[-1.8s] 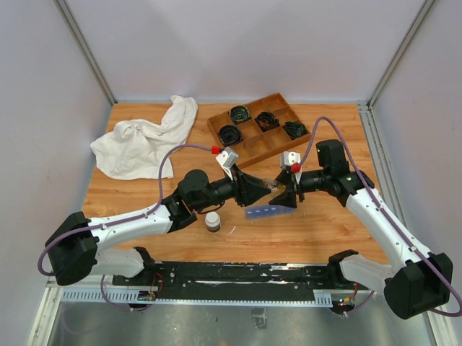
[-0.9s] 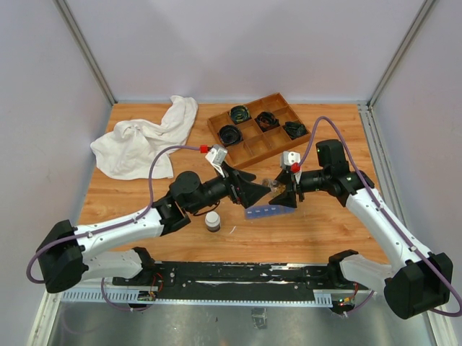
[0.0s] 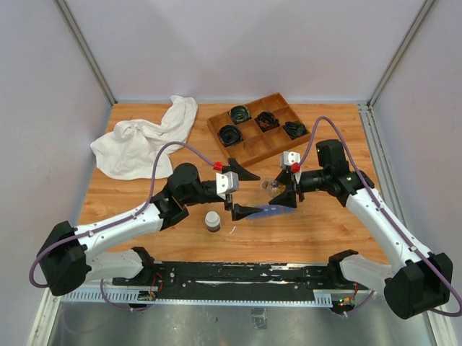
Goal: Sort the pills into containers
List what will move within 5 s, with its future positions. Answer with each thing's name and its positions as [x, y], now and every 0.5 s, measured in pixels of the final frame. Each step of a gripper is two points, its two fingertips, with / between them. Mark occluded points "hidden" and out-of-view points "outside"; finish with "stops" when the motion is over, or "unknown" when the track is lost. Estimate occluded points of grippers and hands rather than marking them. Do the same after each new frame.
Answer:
robot's left gripper: [260, 178]/[263, 208] [264, 175]/[267, 198] [264, 176]/[267, 195] [265, 175]/[268, 193] [267, 179]/[268, 191] [266, 180]/[268, 189] [263, 181]/[269, 184] [262, 181]/[269, 183] [259, 175]/[272, 179] [251, 174]/[264, 191] [255, 179]/[256, 205]

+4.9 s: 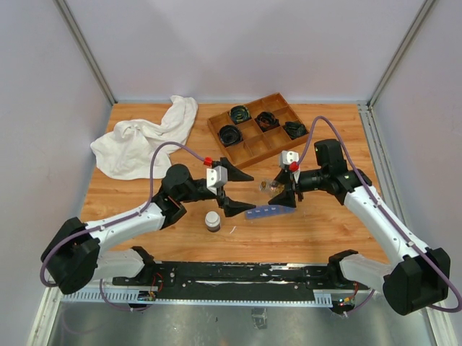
clear pill jar: [274, 187] [274, 187] [274, 187] [274, 187] [275, 188] [277, 188] [278, 187] [303, 146] [335, 99] [345, 96] [333, 121]
small clear jar lid: [263, 186] [263, 186] [263, 186] [264, 185] [265, 182] [267, 177] [243, 166] [220, 167] [209, 176] stops
robot's left gripper: [253, 179]/[256, 205] [260, 172]/[262, 194] [263, 174]/[264, 194] [266, 177]/[266, 192] [267, 181]/[268, 190] [263, 177]/[267, 180] [249, 170]/[256, 170] [203, 180]/[210, 176] [197, 181]/[216, 172] [200, 175]/[221, 169] [202, 160]/[221, 166]
robot's right gripper: [268, 201]/[268, 187] [268, 201]/[268, 187] [268, 201]/[268, 187] [268, 201]/[268, 187] [268, 201]/[268, 187] [268, 202]/[267, 188] [268, 202]/[268, 187] [282, 171]/[286, 156] [312, 110]/[320, 97] [325, 97]/[331, 84] [307, 116]/[314, 102]

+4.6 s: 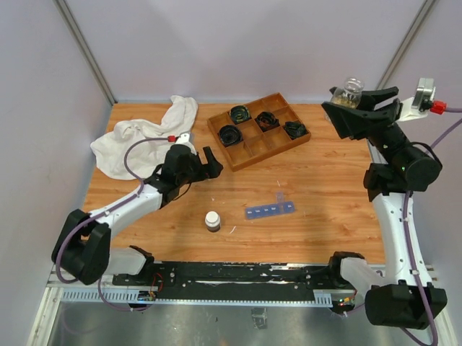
clear pill jar: [346, 96] [329, 128] [312, 160] [298, 189] [302, 198] [301, 204] [297, 205] [293, 205] stops
robot's left gripper: [201, 169]/[221, 165] [200, 159]/[219, 166] [192, 160]/[211, 171] [186, 163]/[206, 175] [185, 166]/[205, 179] stops
robot's right gripper: [323, 100]/[330, 87] [301, 129]/[307, 114] [289, 179]/[293, 165] [294, 201]/[295, 188] [299, 210]/[298, 197] [298, 214]/[297, 202] stops

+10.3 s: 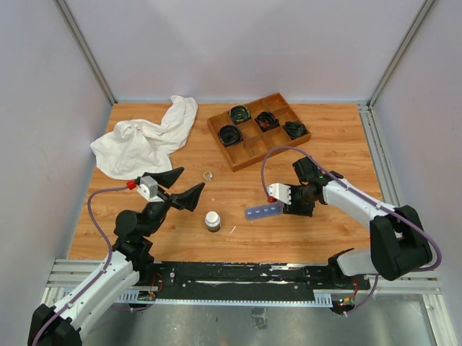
clear pill jar: [287, 203] [287, 203] [287, 203] [287, 204] [287, 204] [287, 204] [287, 203] [289, 188] [291, 159] [291, 164] [290, 164]
robot's left gripper: [184, 168]/[203, 181] [184, 168]/[203, 181] [184, 168]/[203, 181] [184, 168]/[203, 181] [184, 168]/[203, 181] [184, 168]/[203, 181] [184, 168]/[203, 181] [190, 167]/[208, 180] [193, 166]/[212, 168] [192, 171]/[213, 170] [200, 170]/[218, 172]
robot's right gripper: [299, 213]/[298, 200] [299, 213]/[299, 200] [298, 213]/[298, 200] [298, 214]/[298, 201] [298, 214]/[298, 201] [298, 214]/[298, 201] [297, 214]/[297, 201] [291, 202]/[294, 189] [277, 166]/[280, 152] [278, 175]/[281, 160] [276, 175]/[280, 160]

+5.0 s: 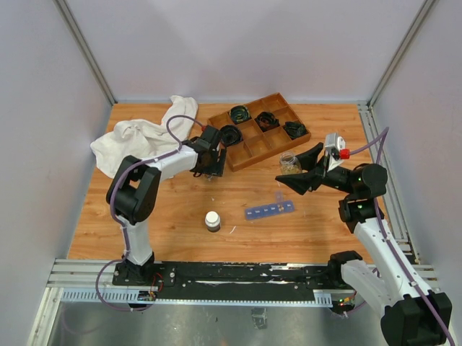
clear pill jar: [290, 164] [289, 164] [289, 164] [289, 164] [289, 165] [287, 172] [282, 180] [277, 187] [276, 186] [275, 189] [276, 190]
small clear jar lid: [208, 176] [209, 176] [209, 177] [209, 177] [214, 176] [237, 169] [247, 174] [257, 180] [262, 184] [265, 186] [267, 189]
robot's left gripper: [200, 171]/[218, 174] [200, 172]/[215, 175] [202, 174]/[214, 176] [205, 174]/[213, 176] [209, 172]/[217, 173] [238, 170]/[244, 172] [254, 175]/[256, 179] [256, 178]/[259, 181] [260, 182]/[263, 186] [262, 186]/[265, 189] [263, 188]/[267, 191]
robot's right gripper: [276, 175]/[280, 160] [276, 175]/[280, 161] [276, 175]/[280, 161] [276, 175]/[279, 161] [275, 176]/[278, 162] [276, 182]/[278, 167] [274, 192]/[275, 176] [268, 198]/[269, 182] [267, 198]/[269, 182] [267, 201]/[268, 185] [268, 203]/[270, 188]

